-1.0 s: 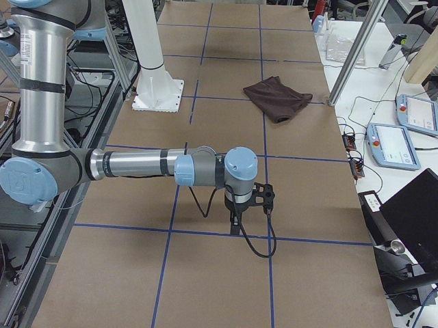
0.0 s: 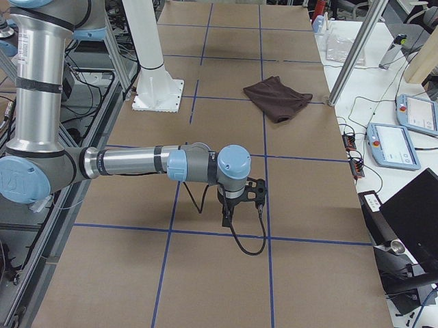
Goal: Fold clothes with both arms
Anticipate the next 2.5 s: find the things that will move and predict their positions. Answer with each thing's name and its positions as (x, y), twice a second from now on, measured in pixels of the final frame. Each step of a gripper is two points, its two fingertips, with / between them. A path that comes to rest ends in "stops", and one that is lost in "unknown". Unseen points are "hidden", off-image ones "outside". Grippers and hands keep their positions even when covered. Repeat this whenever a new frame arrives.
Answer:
robot's right gripper: (229, 198)/(227, 222) (231, 197)/(229, 220) (235, 194)/(234, 218) (235, 198)/(234, 222) (235, 207)/(234, 232) (237, 210)/(236, 234)

